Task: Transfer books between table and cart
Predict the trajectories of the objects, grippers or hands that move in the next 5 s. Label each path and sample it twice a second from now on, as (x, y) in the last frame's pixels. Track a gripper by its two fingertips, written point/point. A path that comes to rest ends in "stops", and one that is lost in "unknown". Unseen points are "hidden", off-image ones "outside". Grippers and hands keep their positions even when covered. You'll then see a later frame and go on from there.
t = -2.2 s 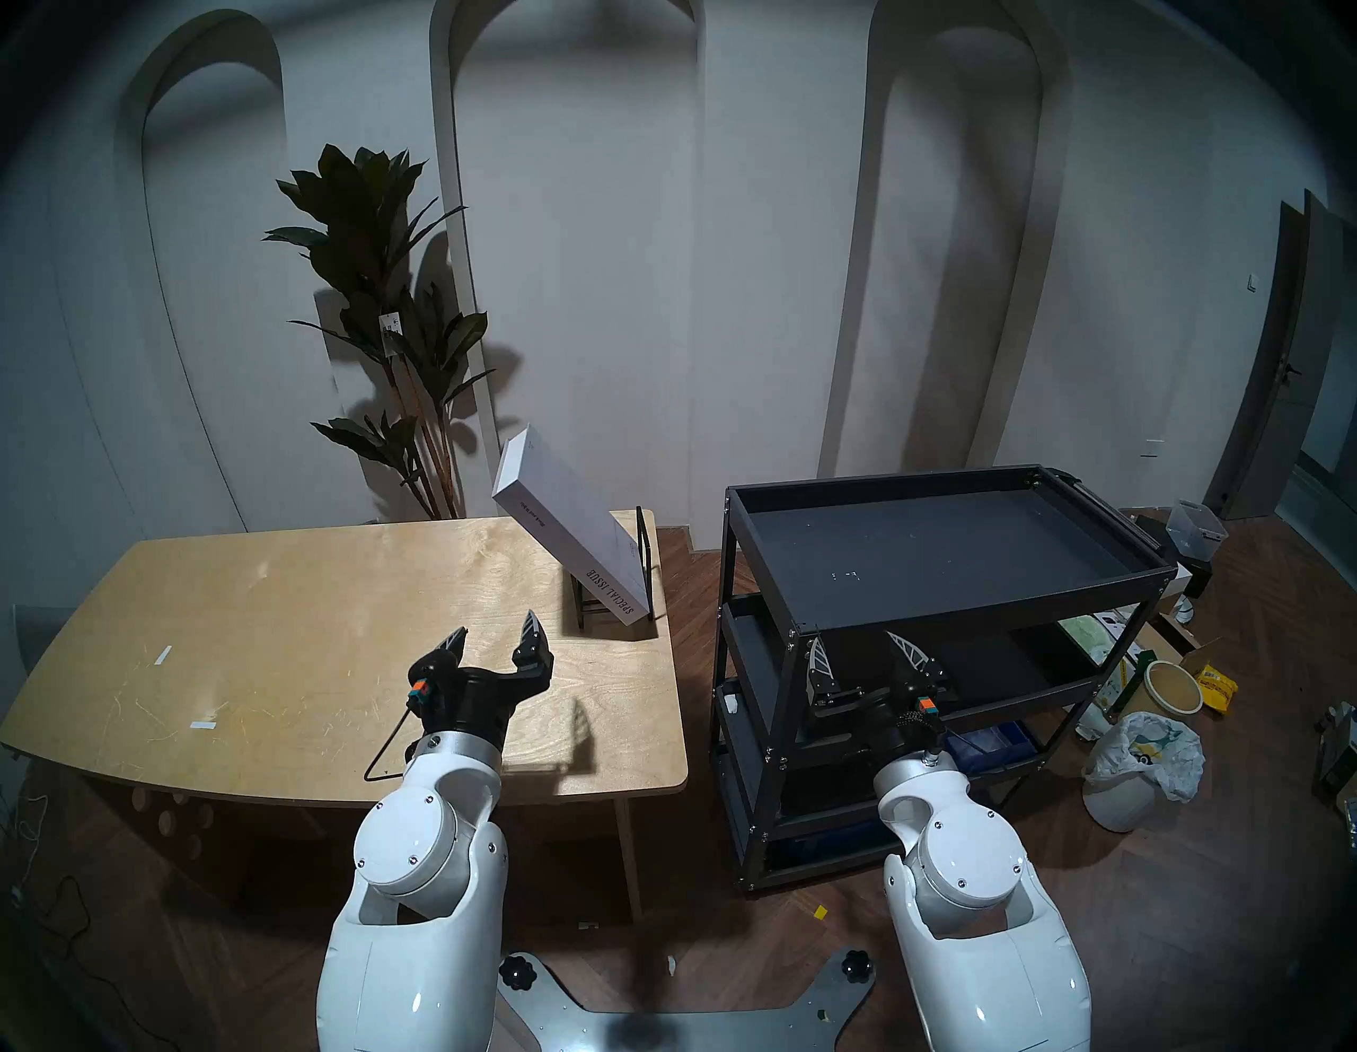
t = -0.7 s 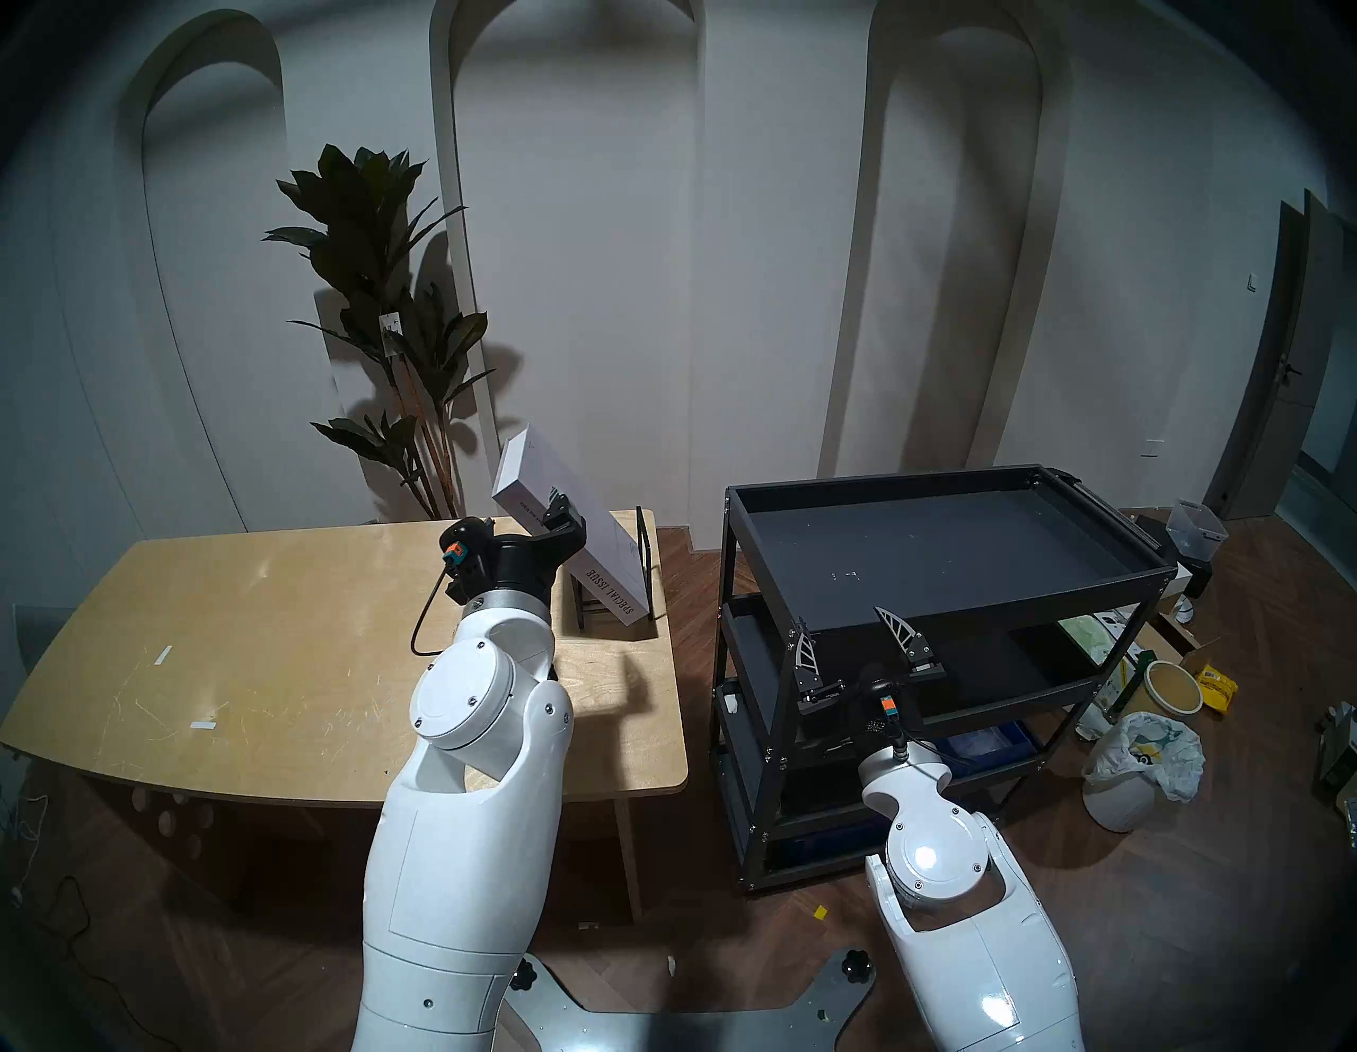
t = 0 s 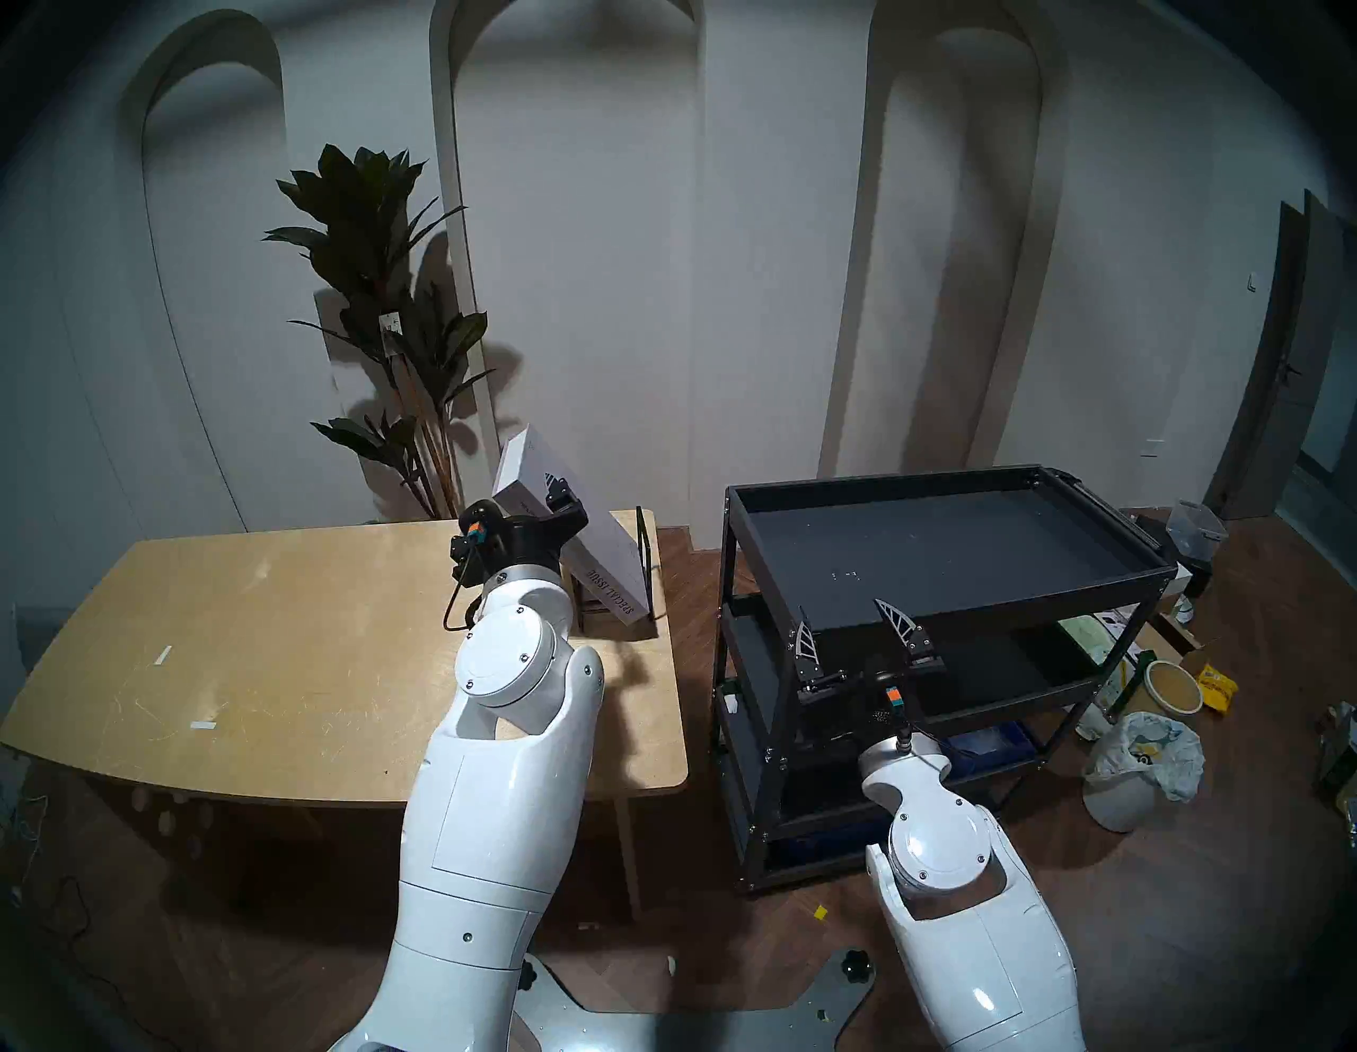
thick white book: (573, 528) (573, 528) (574, 528) (575, 528) (575, 528) (575, 528) (577, 526) (577, 513) (569, 476) (567, 448) (583, 438)
robot's left gripper: (478, 507)/(537, 476) (482, 501)/(537, 468) (486, 495)/(539, 462) (491, 493)/(542, 461) (490, 491)/(539, 460) (500, 487)/(543, 459) (515, 478)/(540, 463) (516, 464)/(540, 449) (500, 425)/(528, 409) (499, 386)/(531, 369) (517, 379)/(553, 362)
robot's right gripper: (865, 600)/(799, 617) (872, 597)/(805, 613) (880, 593)/(813, 607) (884, 594)/(816, 608) (890, 593)/(821, 606) (895, 591)/(826, 603) (897, 590)/(827, 601) (889, 590)/(820, 601) (836, 576)/(767, 598) (751, 561)/(684, 596) (695, 553)/(630, 588)

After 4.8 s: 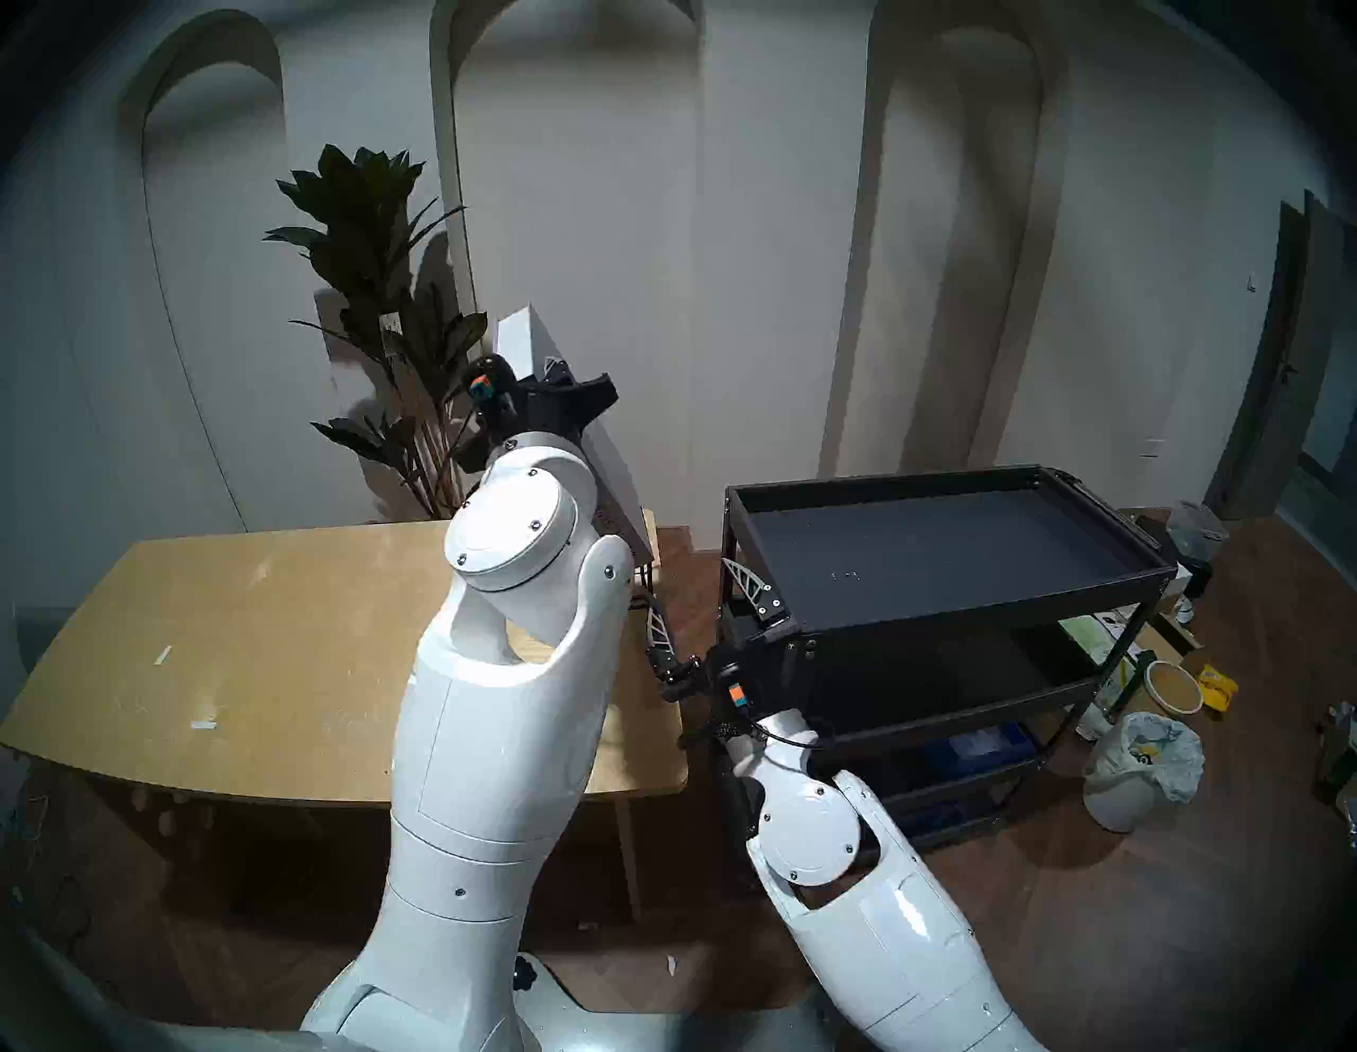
thick white book: (573, 439) (598, 437) (614, 430) (627, 432) (630, 434) (625, 431) (632, 432) (642, 431) (676, 417) (764, 387) (835, 380)
robot's left gripper: (505, 378)/(539, 361) (533, 379)/(570, 363) (557, 369)/(596, 357) (587, 375)/(627, 366) (589, 381)/(629, 371) (576, 377)/(615, 365) (591, 379)/(631, 370) (593, 378)/(632, 368) (619, 354)/(707, 338) (655, 242)/(772, 229) (517, 247)/(622, 244)
robot's right gripper: (713, 562)/(649, 598) (684, 531)/(616, 559) (674, 514)/(606, 536) (653, 506)/(585, 528) (664, 488)/(594, 505) (679, 467)/(607, 478) (675, 461)/(603, 472) (651, 461)/(614, 467) (666, 454)/(632, 457) (765, 425)/(734, 422) (860, 400)/(831, 393)

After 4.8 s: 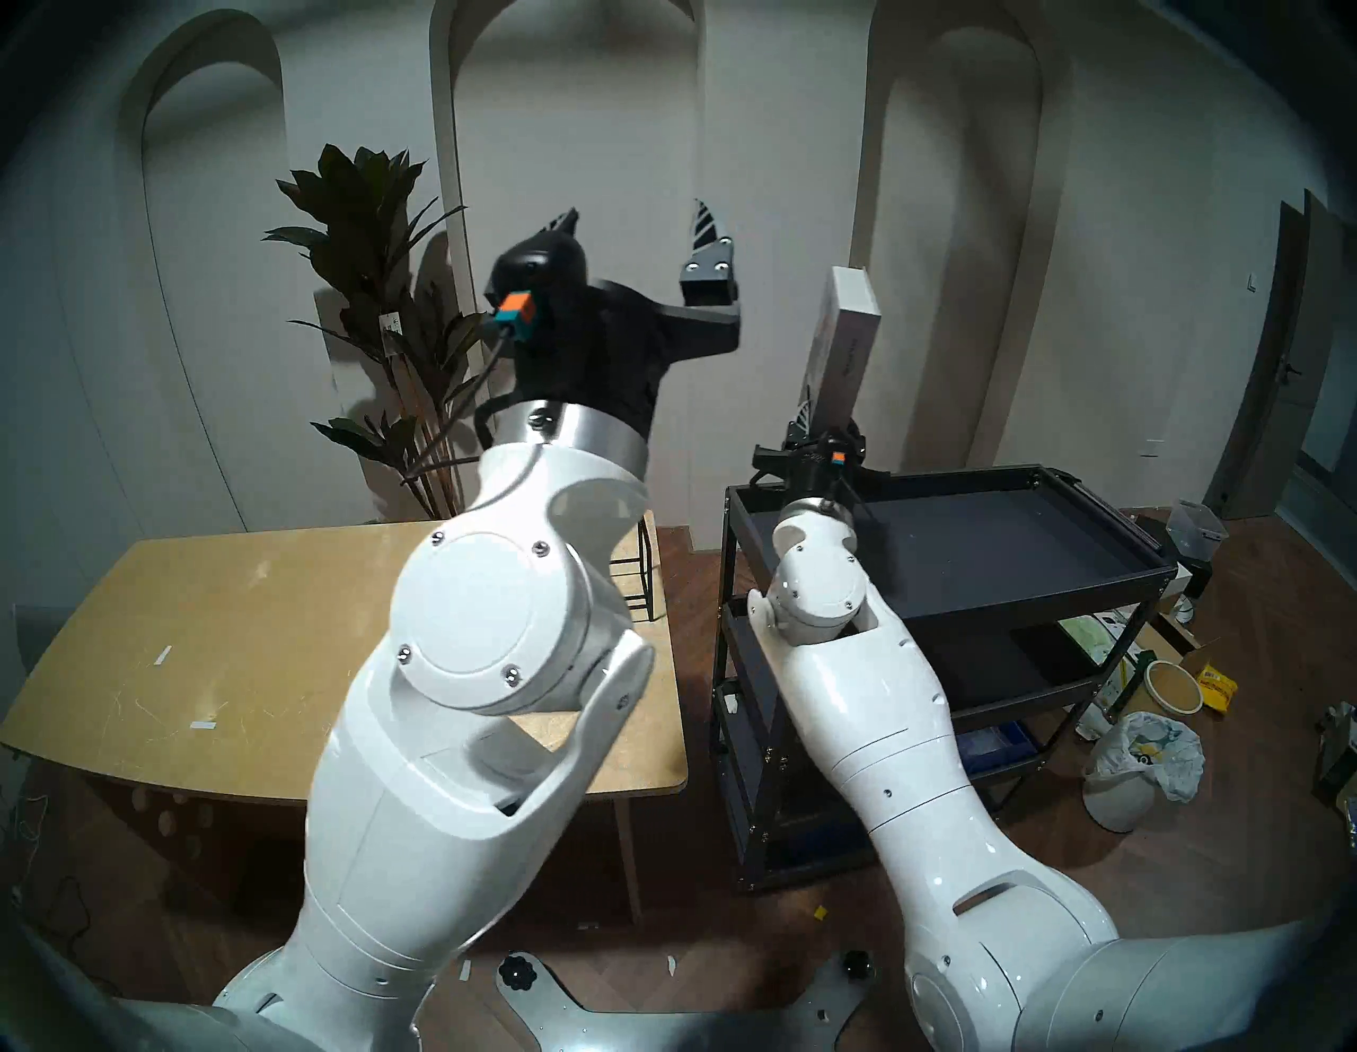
thick white book: (838, 367) (830, 400) (822, 432) (816, 461) (816, 473) (815, 484) stops
robot's left gripper: (568, 211)/(687, 200) (505, 325)/(593, 334) (521, 407)/(593, 422) (522, 429)/(589, 444) (529, 431)/(595, 446) (529, 432)/(596, 447) stops
robot's right gripper: (830, 408)/(800, 402) (878, 393)/(850, 386) (841, 444)/(816, 442) (823, 459)/(799, 462) (826, 481)/(804, 483) (814, 490)/(792, 492) (808, 491)/(786, 492) (803, 488)/(780, 491) (806, 494)/(783, 497) stops

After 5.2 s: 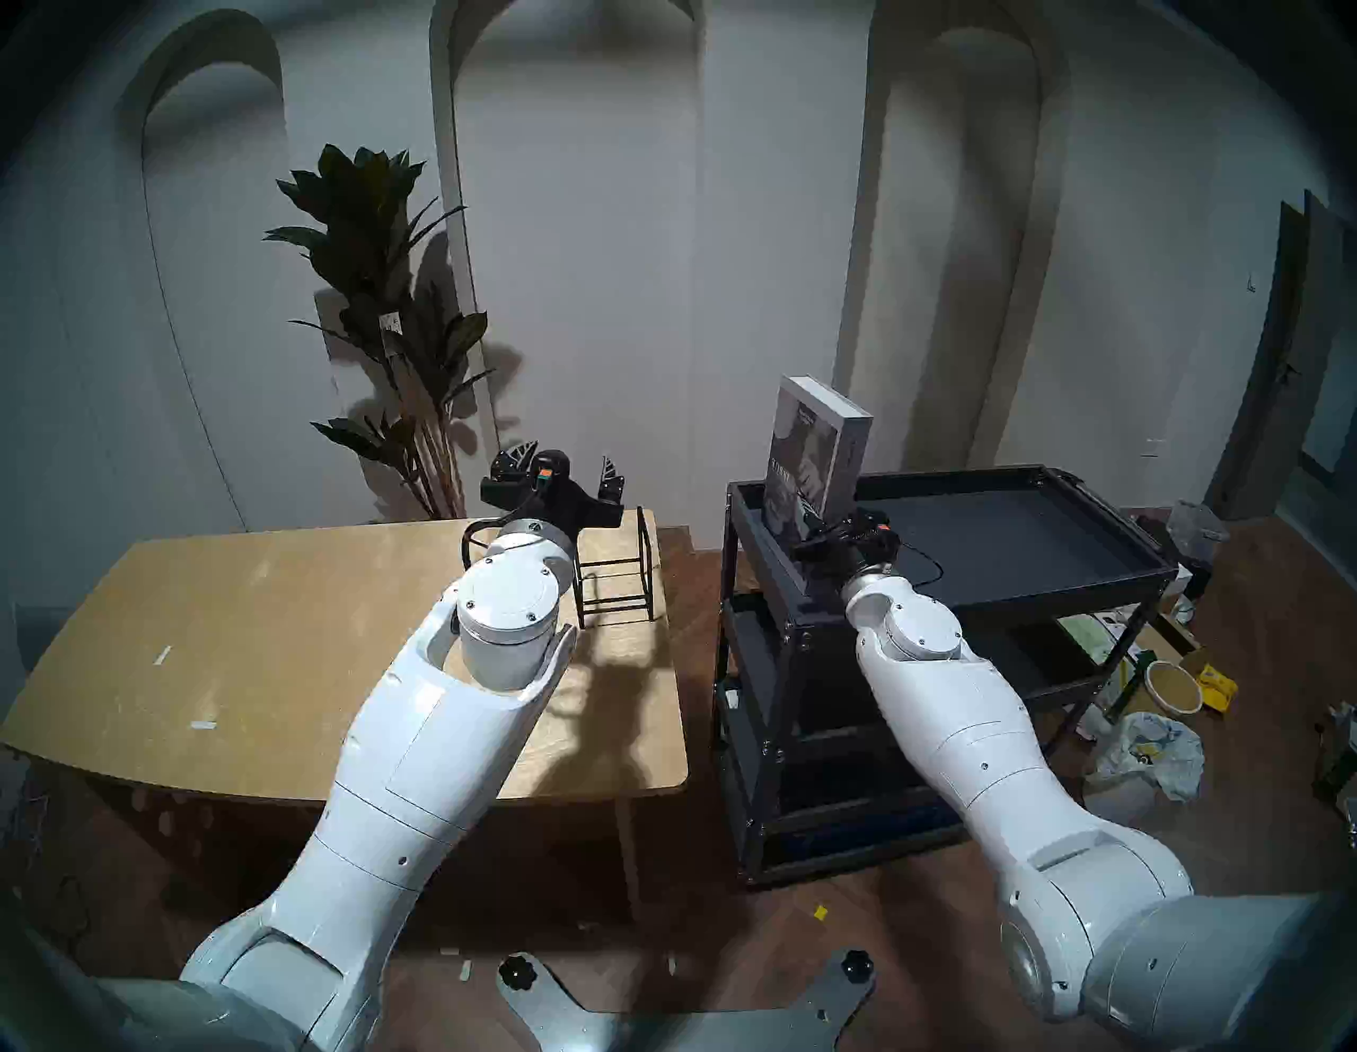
robot's right gripper: (812, 494)/(789, 496) (792, 483)/(768, 483) (798, 488)/(774, 488) (801, 517)/(776, 517) (808, 524)/(783, 524) (810, 524)/(785, 525) (814, 533)/(789, 534) (831, 538)/(778, 540) (836, 530)/(782, 531) (859, 522)/(803, 519) (868, 533)/(810, 529)

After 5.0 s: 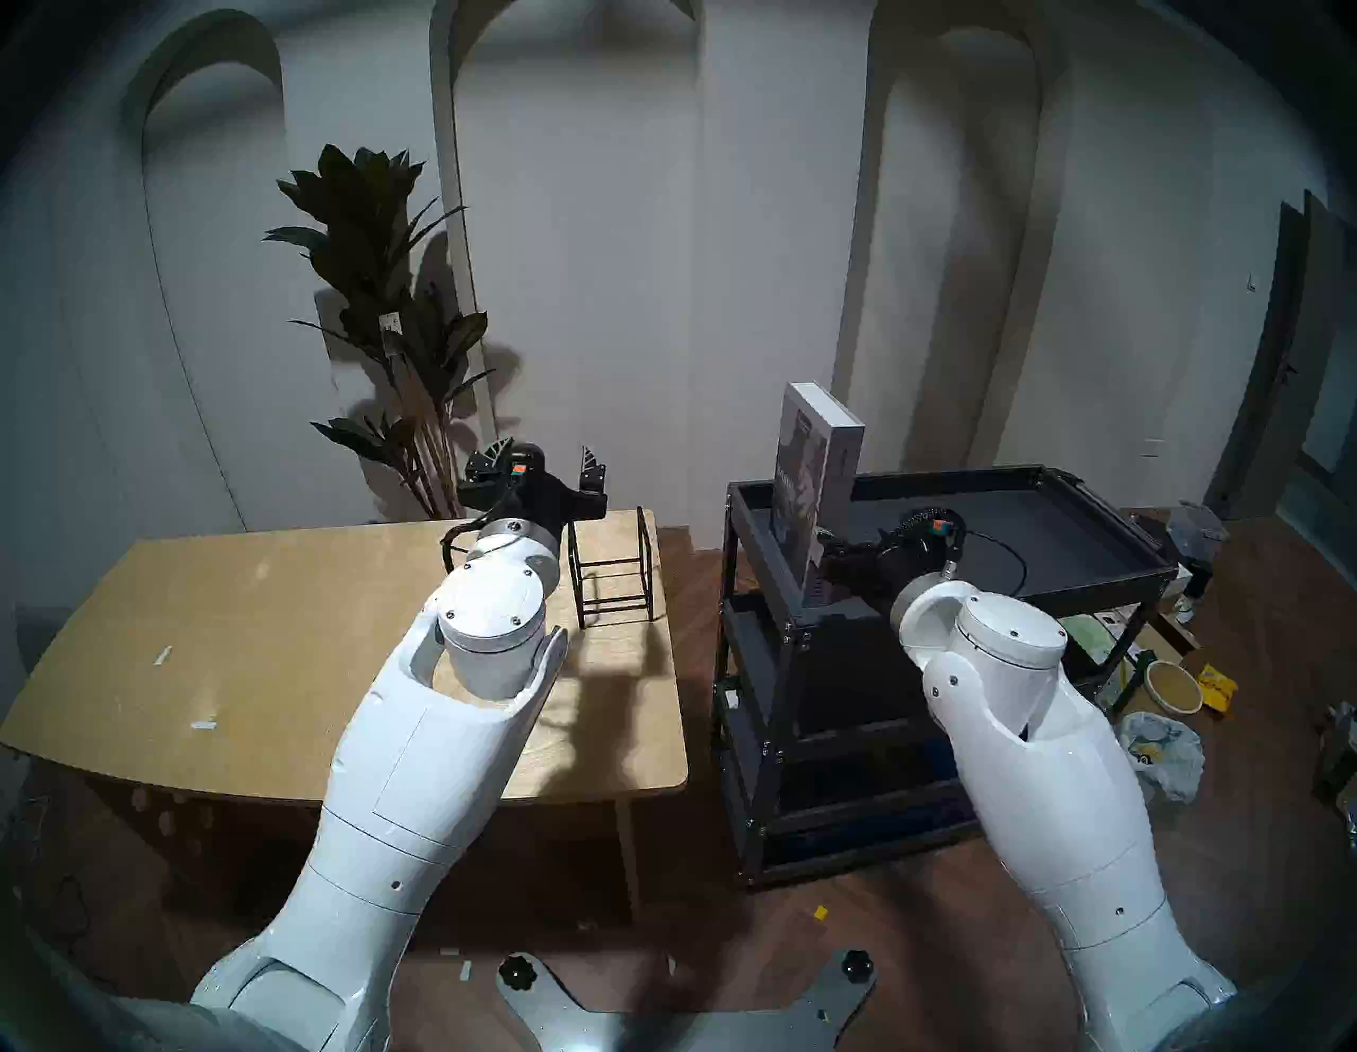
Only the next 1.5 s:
robot's left gripper: (508, 439)/(577, 446) (493, 447)/(565, 455) (478, 468)/(550, 477) (474, 474)/(545, 482)
robot's right gripper: (868, 533)/(810, 529) (894, 532)/(834, 528) (904, 549)/(847, 543) (897, 532)/(838, 527)

